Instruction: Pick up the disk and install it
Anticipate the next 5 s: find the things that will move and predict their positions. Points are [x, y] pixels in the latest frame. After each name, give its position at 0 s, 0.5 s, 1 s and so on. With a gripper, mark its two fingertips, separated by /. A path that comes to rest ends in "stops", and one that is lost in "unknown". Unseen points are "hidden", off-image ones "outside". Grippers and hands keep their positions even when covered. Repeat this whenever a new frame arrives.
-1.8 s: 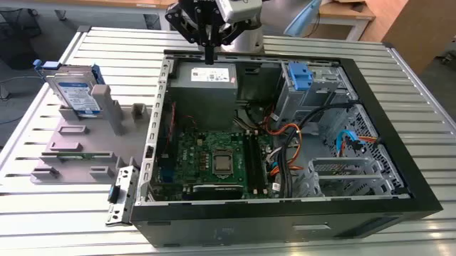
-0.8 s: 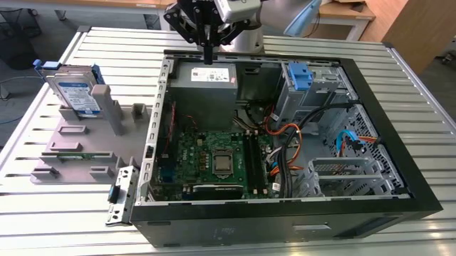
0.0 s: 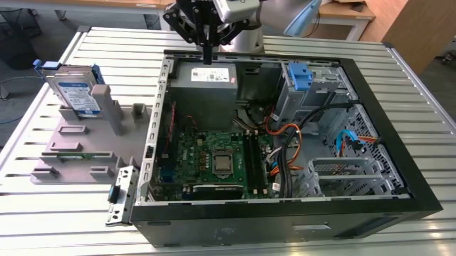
gripper: [209, 62]/[209, 62] [208, 62]/[208, 62] [207, 62]/[206, 62] [206, 62]/[205, 62] [205, 62]/[204, 62] [204, 62]/[203, 62] [203, 62]/[202, 62] stops

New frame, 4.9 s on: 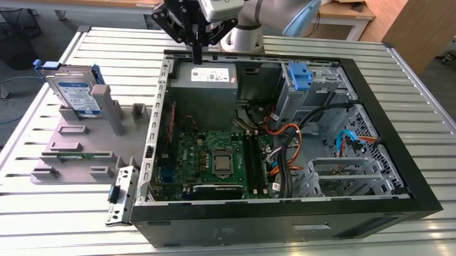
gripper: [200, 62]/[199, 62] [199, 62]/[198, 62] [198, 62]/[198, 62] [197, 62]/[197, 62] [196, 62]/[196, 62] [195, 62]/[195, 62] [195, 62]/[194, 62] [194, 62]/[194, 62] [193, 62]/[193, 62] [190, 62]/[190, 62] [185, 63]/[185, 63]

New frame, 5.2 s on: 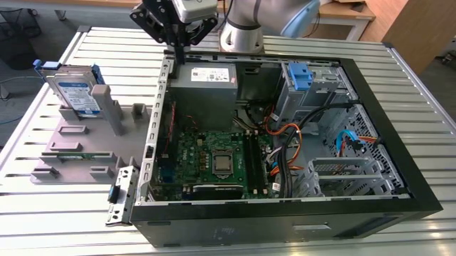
gripper: [183, 63]/[183, 63] [177, 63]/[176, 63] [171, 63]/[170, 63] [164, 63]/[164, 63] [158, 63]/[158, 63] [153, 63]/[152, 62] [148, 62]/[147, 62] [143, 62]/[143, 62] [139, 62]/[139, 62] [135, 62]/[134, 62] [130, 62]/[129, 62]

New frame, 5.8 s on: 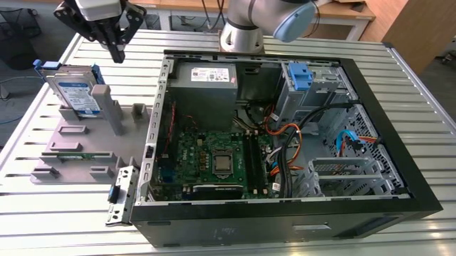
gripper: [121, 62]/[121, 62] [116, 62]/[116, 62] [111, 62]/[110, 62] [106, 62]/[106, 62] [101, 62]/[101, 62] [97, 62]/[96, 62] [93, 62]/[92, 62] [89, 62]/[89, 62] [87, 62]/[86, 62] [83, 62]/[83, 62] [80, 63]/[80, 63]

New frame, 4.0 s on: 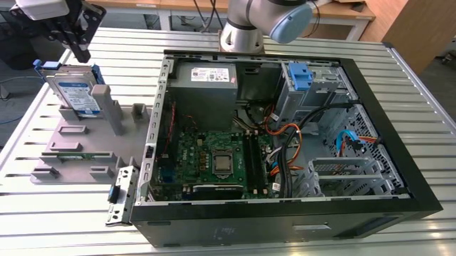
gripper: [87, 62]/[86, 62] [83, 62]/[83, 62] [80, 63]/[80, 63] [76, 63]/[76, 63] [73, 63]/[73, 63] [69, 63]/[69, 63] [65, 63]/[64, 63] [60, 64]/[60, 64] [56, 64]/[56, 64] stops

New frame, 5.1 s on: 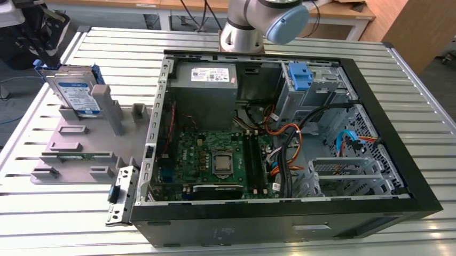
gripper: [56, 67]/[56, 67] [57, 68]/[57, 68] [57, 69]/[57, 69] [57, 69]/[57, 69] [57, 69]/[57, 69] [58, 67]/[58, 67] [60, 66]/[60, 66] [62, 65]/[61, 65] [63, 66]/[63, 66] stops

